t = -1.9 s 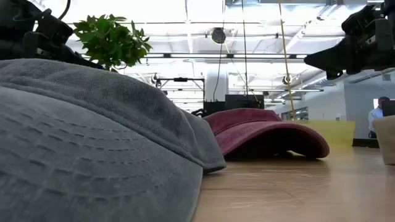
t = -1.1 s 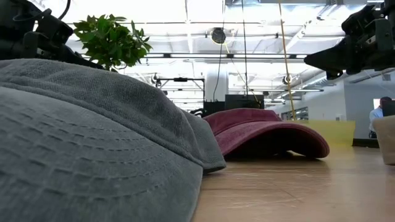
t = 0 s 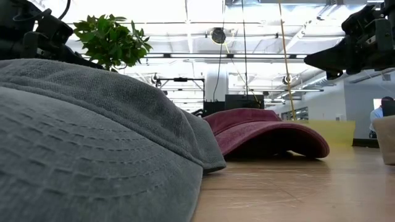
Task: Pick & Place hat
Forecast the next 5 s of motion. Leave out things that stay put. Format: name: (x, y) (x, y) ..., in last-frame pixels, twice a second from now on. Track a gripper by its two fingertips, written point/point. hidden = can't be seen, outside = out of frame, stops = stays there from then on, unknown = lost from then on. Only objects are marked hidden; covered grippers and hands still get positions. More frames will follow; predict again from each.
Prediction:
robot's left gripper: (107, 69)/(105, 68) (107, 69)/(105, 68) (107, 69)/(105, 68) (107, 69)/(105, 68) (107, 69)/(105, 68) (107, 69)/(105, 68) (108, 45)/(107, 43) (103, 15)/(101, 11) (106, 10)/(105, 6) (130, 7)/(129, 4) outside
robot's right gripper: (306, 73)/(306, 73) (306, 73)/(306, 73) (306, 73)/(306, 73) (306, 73)/(306, 73) (306, 73)/(306, 73) (305, 68)/(305, 68) (304, 52)/(304, 52) (305, 35)/(305, 35) (300, 40)/(300, 40) (285, 25)/(283, 32) (252, 11)/(248, 21)

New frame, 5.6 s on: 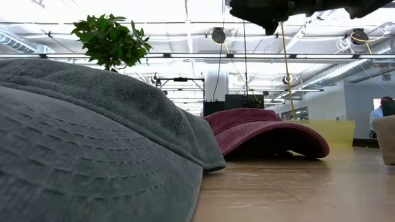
maroon cap: (263, 133) (263, 133) (263, 133) (263, 133) (263, 133) (263, 133) (263, 133) (263, 133) (260, 133) (260, 117) (269, 91)
robot's right gripper: (230, 10)/(230, 17) (233, 14)/(232, 19) (239, 27)/(237, 31) (252, 35)/(249, 41) (244, 39)/(240, 47) (249, 73)/(243, 81) (253, 100)/(248, 105) (254, 103)/(250, 106) (259, 117)/(256, 118) (258, 92)/(258, 92) (270, 53)/(270, 53)

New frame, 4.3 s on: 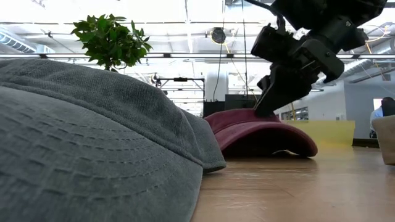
maroon cap: (257, 133) (266, 93) (274, 88) (282, 88) (286, 90) (288, 92) (292, 106) (296, 117) (301, 122) (305, 127) (305, 127)
robot's left gripper: outside outside outside outside outside outside (143, 1)/outside (140, 8)/(139, 5) stops
robot's right gripper: (258, 113)/(257, 113) (265, 67)/(265, 67) (279, 64)/(279, 64) (285, 77)/(285, 77) (284, 70)/(284, 70) (287, 73)/(287, 73) (291, 93)/(291, 93) (293, 100)/(293, 100) (293, 105)/(293, 105) (292, 105)/(292, 104) (285, 88)/(286, 89)

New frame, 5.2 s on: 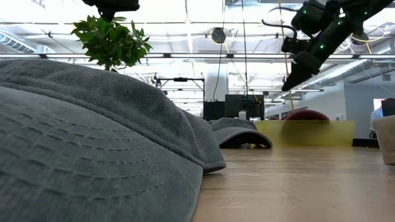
robot's left gripper: (141, 6)/(140, 3) (141, 6)/(140, 3) outside stops
robot's right gripper: (283, 88)/(284, 88) (290, 95)/(292, 91) (302, 105)/(304, 100) (309, 109)/(312, 104) (311, 104)/(312, 102) (312, 101)/(312, 101) (309, 110)/(312, 105) (311, 107)/(314, 102) (313, 109)/(316, 104) (316, 109)/(319, 105) (315, 114)/(315, 113)

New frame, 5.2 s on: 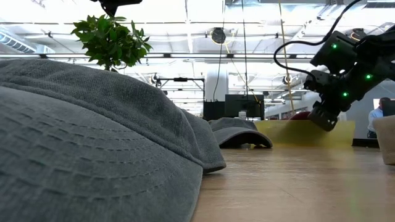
robot's right gripper: (314, 115)/(316, 112) (309, 113)/(312, 110) (307, 107)/(310, 105) (300, 99)/(305, 99) (300, 113)/(304, 114) (302, 114)/(306, 115) (281, 93)/(284, 95) (267, 69)/(268, 73) (259, 67)/(260, 71) (254, 61)/(254, 65) (250, 61)/(250, 65)

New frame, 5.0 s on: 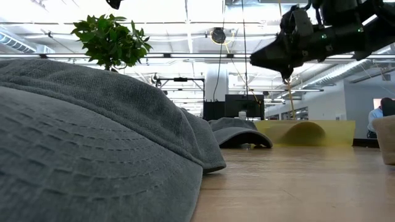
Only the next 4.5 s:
robot's left gripper: outside outside (142, 17)/(141, 15) (140, 77)/(139, 78) (135, 101)/(132, 107) (119, 117)/(116, 123) (121, 123)/(119, 130) (127, 119)/(125, 126) (129, 119)/(128, 124) (131, 115)/(131, 116)

